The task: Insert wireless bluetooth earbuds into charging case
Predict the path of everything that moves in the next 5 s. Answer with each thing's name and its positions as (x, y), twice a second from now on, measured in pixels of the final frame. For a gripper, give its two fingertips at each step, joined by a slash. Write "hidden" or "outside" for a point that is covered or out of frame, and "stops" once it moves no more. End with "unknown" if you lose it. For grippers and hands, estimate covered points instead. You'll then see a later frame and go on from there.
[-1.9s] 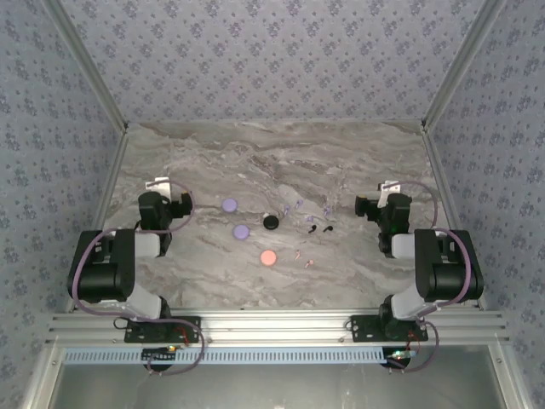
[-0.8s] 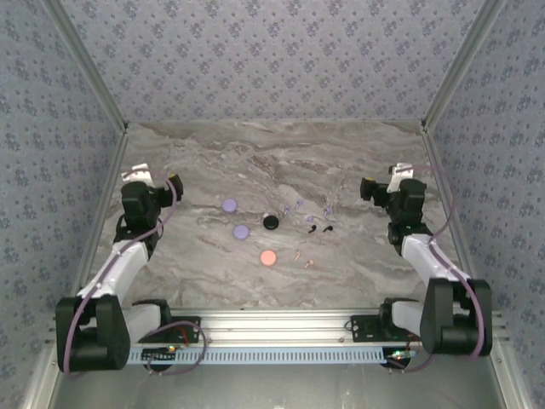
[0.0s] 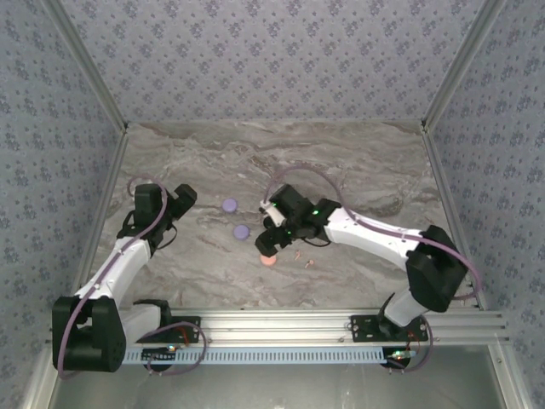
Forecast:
pink round charging case: (268, 257) (268, 257) (268, 257) (268, 257) (272, 248) (280, 224) (288, 200) (290, 189) stops
robot's left gripper: (170, 209)/(189, 189) (170, 208)/(189, 188) (170, 208)/(189, 188) (170, 207)/(190, 187) (170, 207)/(190, 187) (176, 201)/(196, 183) (223, 171)/(242, 164) (257, 173)/(270, 172) (278, 186)/(288, 186) (286, 184)/(291, 185) (287, 180)/(289, 180)
robot's right gripper: (261, 244)/(283, 225) (255, 260)/(278, 243) (257, 263)/(277, 248) (261, 262)/(278, 249) (263, 263)/(278, 252) (266, 259)/(277, 250) (284, 207)/(295, 197) (284, 189)/(294, 176) (283, 189)/(292, 174) (282, 188)/(291, 174) (283, 195)/(299, 169)

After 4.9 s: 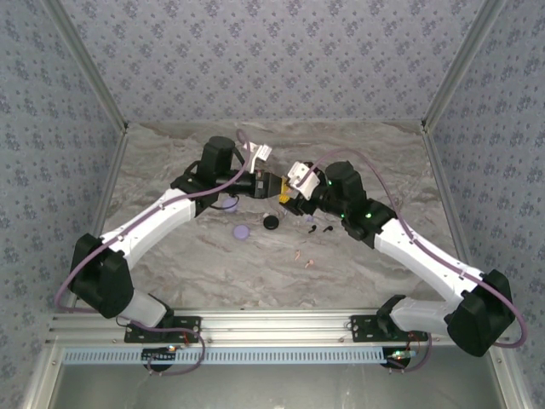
pink round charging case: (289, 186) (289, 182) (290, 177) (289, 176) (288, 176) (286, 176) (280, 176) (275, 177) stops
robot's left gripper: (287, 183)/(290, 184) (280, 176)/(282, 177) (288, 177)/(290, 180) (287, 175)/(289, 178) (291, 179)/(292, 182) (285, 178)/(287, 181) (276, 179)/(278, 184) (274, 181)/(276, 186) stops
robot's right gripper: (281, 192)/(295, 169) (302, 192)/(324, 169) (299, 180)/(317, 161) (297, 172)/(314, 154) (299, 161)/(318, 144) (313, 168)/(335, 153) (312, 227)/(332, 227) (304, 259)/(321, 258) (303, 262)/(318, 261) (301, 263)/(315, 262) (299, 261)/(311, 260)

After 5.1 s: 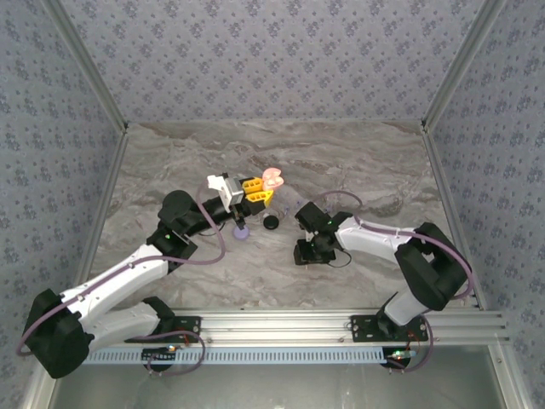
pink round charging case: (272, 179) (272, 179) (278, 179) (284, 179) (288, 178) (289, 179) (290, 178) (290, 178) (285, 176) (277, 174) (269, 175)
pink earbud: (309, 263) (309, 263) (309, 225) (309, 187) (303, 174) (297, 179) (294, 181) (293, 181) (289, 178) (282, 176) (274, 176)
robot's left gripper: (270, 183)/(272, 187) (269, 182)/(271, 187) (270, 182)/(272, 186) (282, 183)/(284, 188) (286, 182)/(288, 186) (288, 183)/(290, 187) (288, 181)/(290, 186) (288, 182)/(290, 186) (287, 180)/(289, 184) (269, 176)/(272, 180) (266, 178)/(269, 182)
robot's right gripper: (299, 260)/(310, 259) (302, 261)/(309, 260) (305, 232)/(310, 231) (313, 164)/(318, 163) (304, 160)/(309, 159) (297, 164)/(301, 162) (295, 169)/(300, 167) (293, 173)/(300, 170) (304, 168)/(318, 162) (312, 226)/(326, 226) (300, 247)/(311, 246)

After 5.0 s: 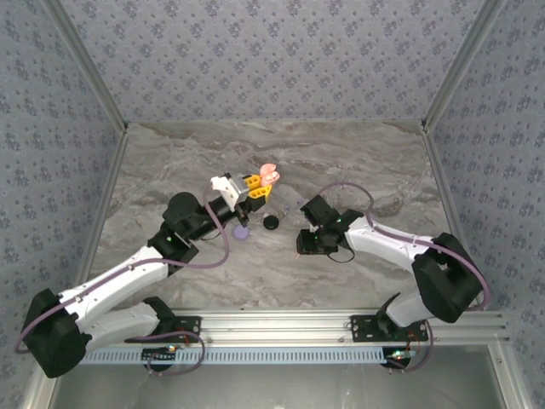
robot's right gripper: (300, 247)/(311, 246) (298, 250)/(308, 249) (298, 251)/(307, 250) (295, 248)/(304, 248) (291, 249)/(301, 248) (288, 252)/(299, 250) (292, 254)/(301, 252) (291, 252)/(299, 250) (289, 251)/(297, 249) (291, 245)/(296, 244) (309, 180)/(315, 179)

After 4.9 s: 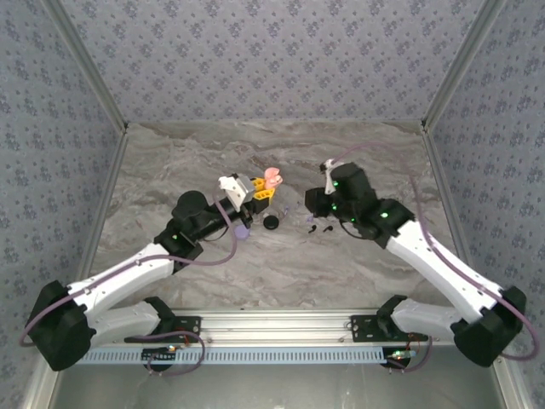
pink round charging case: (272, 178) (277, 177) (281, 176) stops
robot's left gripper: (270, 182)/(273, 185) (279, 181)/(282, 185) (280, 180)/(283, 184) stops
robot's right gripper: (306, 194)/(312, 193) (300, 159)/(305, 157) (283, 160)/(288, 159) (282, 167)/(286, 165) (281, 169)/(286, 168) (281, 164)/(285, 162) (277, 164)/(282, 162) (278, 167)/(283, 165) (279, 168)/(284, 166) (277, 169)/(286, 165) (294, 164)/(314, 154)

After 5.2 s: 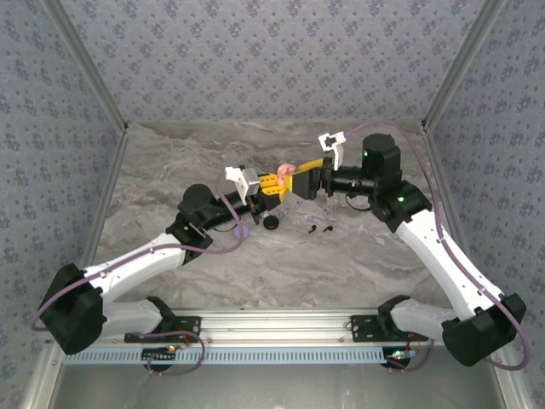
pink round charging case: (286, 175) (288, 176) (288, 177) (277, 167) (257, 173) (263, 181) (265, 186) (265, 187) (265, 187) hidden hidden
robot's left gripper: (285, 179)/(287, 183) (286, 180)/(288, 184) (286, 181)/(288, 185) (273, 164)/(276, 166) (260, 174)/(263, 173) (267, 183)/(269, 182) (262, 186)/(269, 184) (253, 183)/(265, 180) (216, 175)/(235, 172) (185, 187)/(208, 180) (183, 190)/(207, 183)
robot's right gripper: (285, 177)/(299, 167) (279, 180)/(288, 167) (287, 183)/(299, 165) (337, 176)/(370, 169) (344, 191)/(377, 189) (345, 194)/(378, 193) (344, 194)/(376, 193) (332, 197)/(363, 197) (283, 224)/(311, 215) (261, 221)/(282, 211) (263, 224)/(281, 215)

